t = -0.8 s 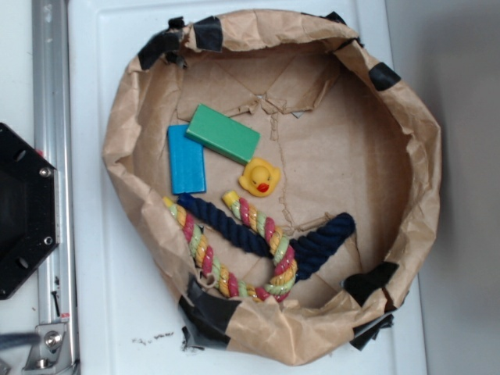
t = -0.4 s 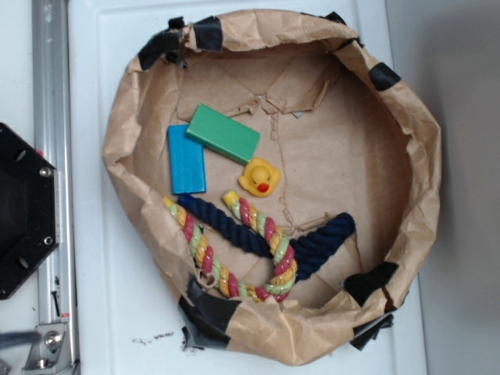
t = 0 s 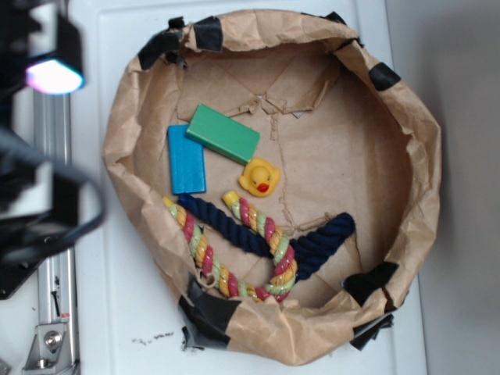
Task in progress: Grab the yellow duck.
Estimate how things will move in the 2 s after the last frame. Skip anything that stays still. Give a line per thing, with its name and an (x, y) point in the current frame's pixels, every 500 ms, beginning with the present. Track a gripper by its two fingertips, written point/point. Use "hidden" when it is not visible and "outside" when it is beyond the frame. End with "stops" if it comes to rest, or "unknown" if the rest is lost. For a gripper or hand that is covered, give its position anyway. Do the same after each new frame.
robot's right gripper: (77, 66)/(77, 171) (192, 86)/(199, 167) (232, 114)/(226, 182) (275, 125)/(265, 188) (264, 137)/(260, 177)

